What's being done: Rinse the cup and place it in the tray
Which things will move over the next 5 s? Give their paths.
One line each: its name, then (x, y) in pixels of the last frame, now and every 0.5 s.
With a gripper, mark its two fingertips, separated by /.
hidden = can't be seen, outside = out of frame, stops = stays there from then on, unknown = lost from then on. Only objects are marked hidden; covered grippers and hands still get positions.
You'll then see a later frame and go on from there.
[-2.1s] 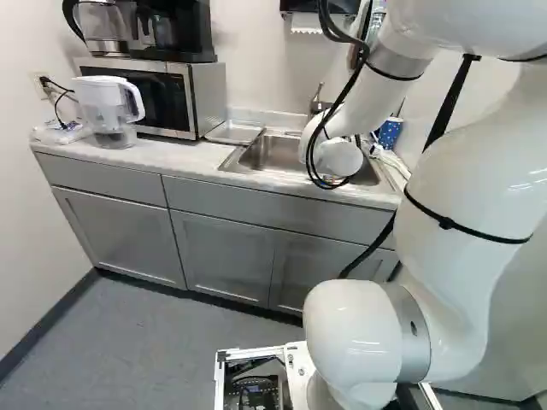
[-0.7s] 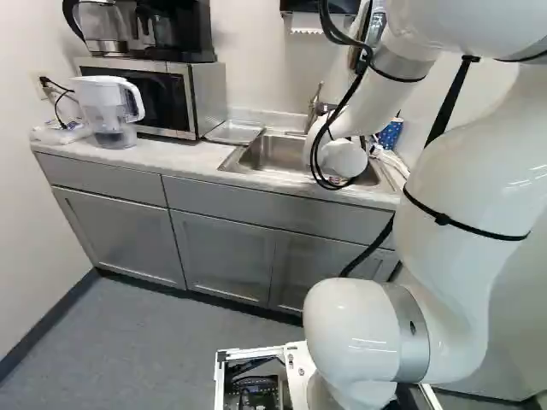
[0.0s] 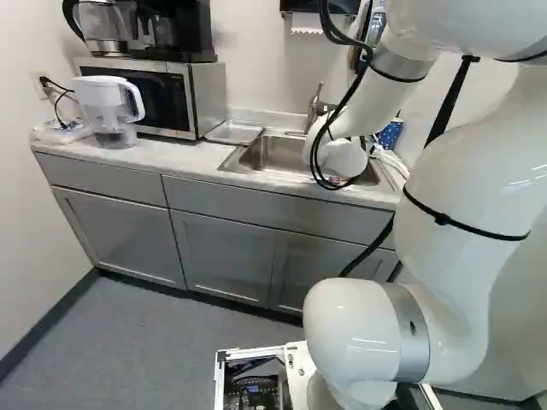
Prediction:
gripper: (311, 146)/(333, 149) (311, 146)/(333, 149) (311, 146)/(333, 149) (311, 146)/(333, 149) (311, 146)/(333, 149) (311, 146)/(333, 149) (309, 146)/(331, 149) (307, 146)/(329, 149) (296, 140)/(318, 142) (285, 134)/(307, 136) (274, 127)/(296, 130)

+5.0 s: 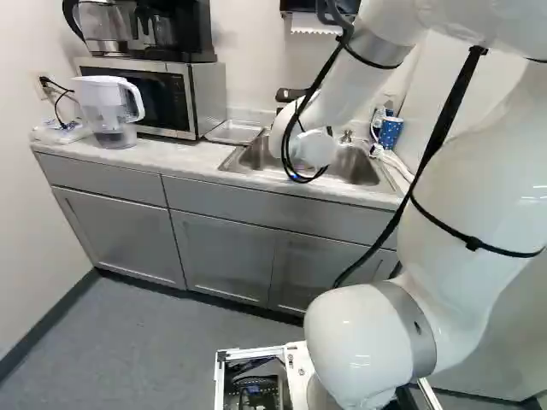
gripper: (274, 127)/(296, 130) (262, 117)/(283, 119) (252, 108)/(272, 110) (252, 105)/(269, 114) (253, 102)/(266, 116) (254, 102)/(264, 118) (256, 100)/(262, 119) (257, 100)/(260, 119) (260, 99)/(257, 118) (263, 99)/(254, 116) (265, 100)/(252, 113)

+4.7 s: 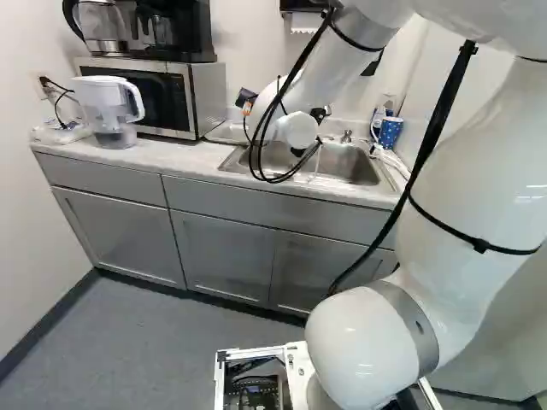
gripper: (264, 99)/(253, 114) (265, 100)/(251, 113) (265, 100)/(251, 113) (264, 99)/(253, 114) (261, 99)/(256, 116) (258, 99)/(259, 118) (256, 100)/(261, 119) (254, 101)/(264, 118) (253, 102)/(265, 117) (253, 104)/(268, 115) (252, 106)/(270, 113)

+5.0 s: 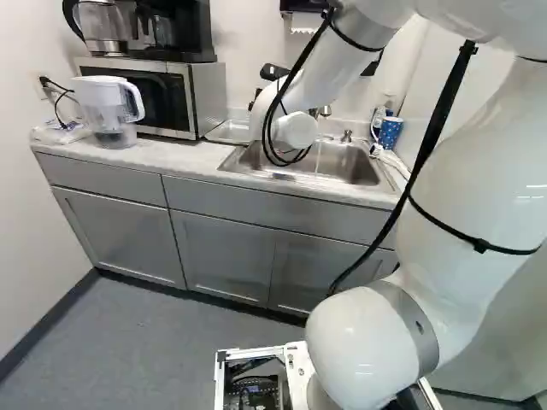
dark blue cup: (261, 108) (256, 108) (251, 107) (249, 107) hidden hidden hidden hidden hidden (241, 120) (241, 120)
gripper: (252, 106)/(270, 113) (248, 106)/(266, 111) (244, 107)/(262, 109) (239, 109)/(257, 111) (235, 115)/(253, 117) (233, 120)/(250, 122) (232, 120)/(250, 122) (231, 120)/(254, 122) (228, 117)/(260, 120) (228, 113)/(262, 116) (231, 108)/(265, 111)

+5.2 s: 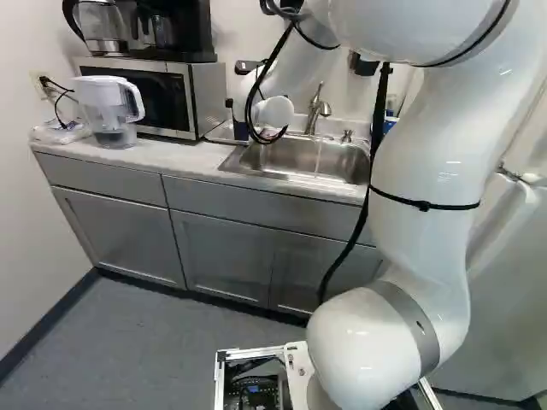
gripper: (232, 106)/(267, 108) (242, 100)/(276, 102) (251, 94)/(286, 97) (261, 88)/(296, 91) (272, 82)/(307, 85) (282, 77)/(317, 79) (290, 74)/(325, 76) (291, 74)/(326, 76) (291, 77)/(326, 80) (290, 81)/(326, 83) (289, 84)/(326, 86)

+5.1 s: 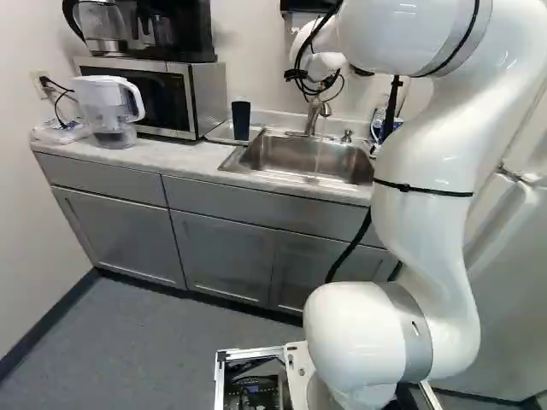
gripper: (289, 85)/(326, 87) (290, 88)/(327, 91) (296, 92)/(334, 95) (303, 98)/(342, 101) (310, 108)/(350, 110) (313, 119)/(352, 121) (314, 125)/(353, 127) stops

